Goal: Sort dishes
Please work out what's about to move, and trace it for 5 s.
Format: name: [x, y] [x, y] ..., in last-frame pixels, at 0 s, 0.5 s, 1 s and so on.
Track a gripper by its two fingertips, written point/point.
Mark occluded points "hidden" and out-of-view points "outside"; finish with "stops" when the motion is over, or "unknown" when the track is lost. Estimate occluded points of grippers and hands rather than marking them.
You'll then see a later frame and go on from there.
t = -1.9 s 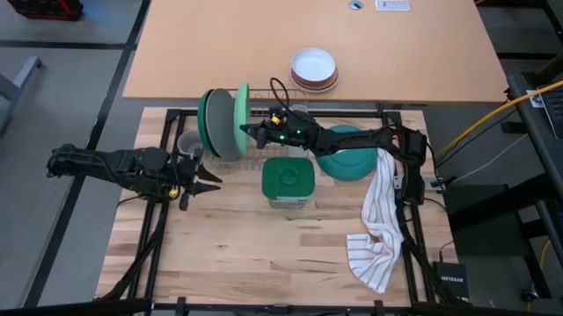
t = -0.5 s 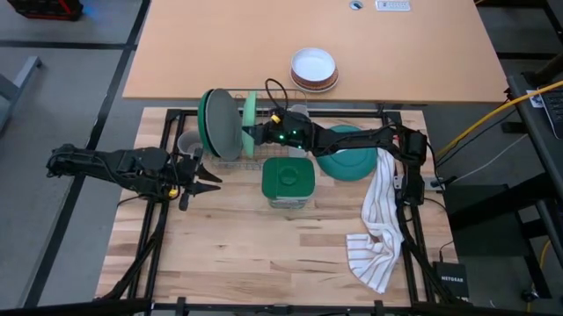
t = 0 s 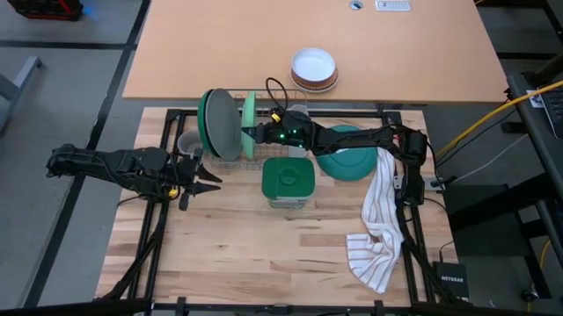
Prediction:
teal plate: [346, 153] [346, 153] [346, 153] [346, 153] [346, 153] [346, 153] [346, 153] [346, 153] [346, 153] [344, 156] [342, 169]
robot's left gripper: [222, 182]/[221, 188] [222, 182]/[221, 188] [222, 182]/[221, 188] [222, 182]/[221, 188] [223, 185]/[222, 190] [223, 185]/[222, 190] [224, 185]/[223, 190] [225, 186]/[224, 190] [225, 186]/[224, 190] [230, 185]/[229, 190] [239, 188]/[238, 193]
robot's right gripper: [242, 129]/[246, 129] [249, 137]/[254, 136] [256, 138]/[259, 137] [263, 139]/[264, 139] [275, 128]/[274, 128] [318, 136]/[322, 131] [344, 148]/[351, 141] [351, 158]/[358, 152] [347, 164]/[354, 158] [348, 172]/[355, 167] [345, 186]/[352, 181]

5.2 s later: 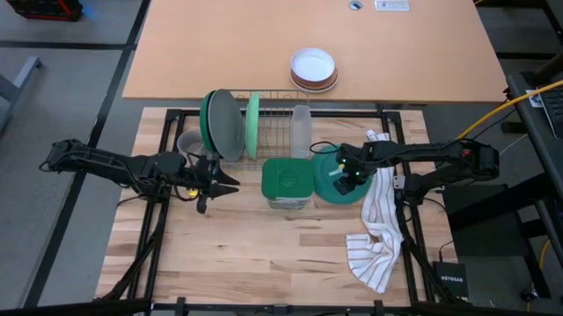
container with green lid: [289, 183] [289, 183] [289, 183] [289, 183] [289, 183] [289, 183] [261, 185] [253, 184] stops
robot's left gripper: [240, 185]/[239, 190] [238, 192]/[236, 198] [271, 219]/[270, 224] [311, 228]/[311, 228] [330, 232]/[330, 232] [328, 222]/[328, 222] [324, 213]/[324, 213] [321, 209]/[321, 209] [315, 207]/[315, 207] stops
robot's right gripper: [345, 193]/[351, 189] [344, 178]/[351, 173] [358, 155]/[367, 151] [366, 145]/[374, 143] [356, 144]/[364, 141] [355, 143]/[359, 141] [356, 149]/[356, 148] [356, 156]/[356, 156] [366, 147]/[367, 146] [360, 165]/[361, 165] [360, 167]/[361, 167]

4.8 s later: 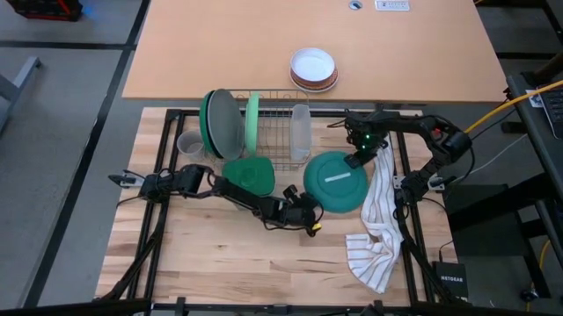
robot's right gripper: [360, 167]/[361, 167] [364, 168]/[364, 168] [367, 165]/[367, 165] [366, 165]/[367, 165] [366, 168]/[366, 168] [363, 169]/[363, 169] [357, 166]/[357, 166] [353, 164]/[353, 164] [350, 161]/[351, 161] [348, 159]/[348, 159] [347, 157]/[347, 157]

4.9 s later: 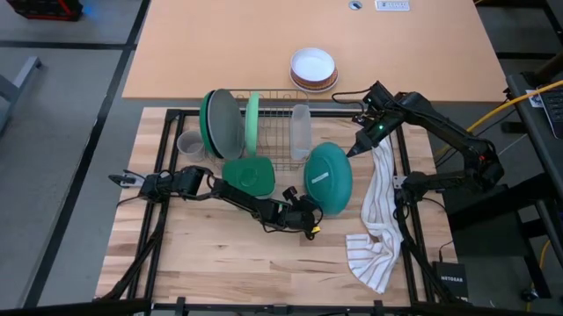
teal plate: [328, 178] [327, 178] [327, 177] [331, 177] [338, 177] [343, 177] [343, 177] [343, 176] [343, 176] [346, 177] [340, 188]
robot's left gripper: [313, 205]/[313, 205] [313, 205]/[313, 205] [314, 205]/[314, 205] [313, 205]/[314, 205] [314, 205]/[314, 205] [314, 205]/[314, 205] [313, 213]/[313, 213] [313, 215]/[313, 215] [313, 216]/[313, 216] [313, 222]/[313, 222] [314, 235]/[314, 235]
robot's right gripper: [347, 157]/[347, 157] [348, 157]/[348, 156] [342, 163]/[343, 163] [340, 172]/[341, 171] [343, 175]/[343, 174] [339, 192]/[341, 187] [340, 211]/[342, 201] [338, 214]/[339, 203] [336, 211]/[337, 202] [340, 209]/[340, 208] [352, 210]/[352, 210]

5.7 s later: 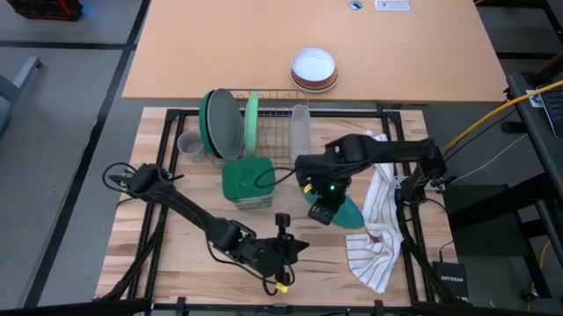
teal plate: [333, 202] [317, 190] [305, 130] [293, 112] [289, 99] [297, 95] [307, 96] [323, 115] [318, 115] [303, 114] [287, 120]
robot's left gripper: [309, 242]/[309, 242] [288, 222]/[288, 222] [243, 186]/[243, 186] [207, 160]/[207, 160] [200, 156]/[200, 157] [197, 153]/[197, 153] [197, 153]/[197, 153] [197, 154]/[197, 154] [201, 157]/[201, 157] stops
robot's right gripper: [325, 218]/[325, 218] [322, 210]/[322, 210] [315, 157]/[315, 157] [302, 112]/[302, 111] [298, 109]/[298, 109] [301, 116]/[301, 116] [337, 111]/[337, 111] [370, 148]/[370, 147] [344, 133]/[343, 133] [310, 131]/[310, 130] [293, 133]/[293, 133]

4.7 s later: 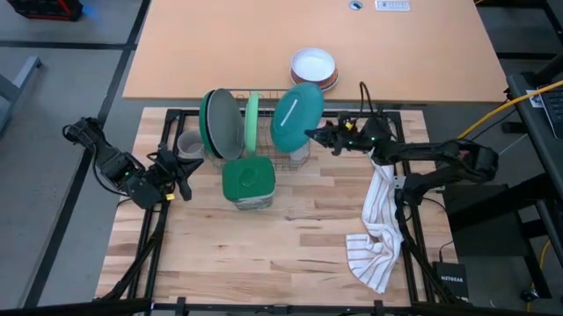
teal plate: [297, 118] [280, 122] [281, 123] [282, 124] [280, 127] [277, 129] [271, 127] stops
robot's left gripper: [204, 160]/[204, 160] [204, 160]/[204, 160] [204, 160]/[204, 160] [204, 160]/[204, 160] [204, 160]/[204, 160] [204, 160]/[204, 160] [204, 160]/[204, 160] [194, 155]/[194, 156] [188, 159]/[188, 159] [197, 174]/[197, 174] [200, 171]/[200, 171]
robot's right gripper: [305, 132]/[305, 132] [287, 134]/[287, 134] [285, 137]/[285, 137] [286, 137]/[286, 136] [285, 137]/[285, 136] [281, 130]/[283, 128] [269, 130]/[271, 128] [263, 132]/[265, 130] [263, 133]/[265, 130] [265, 132]/[268, 128] [270, 136]/[272, 132]

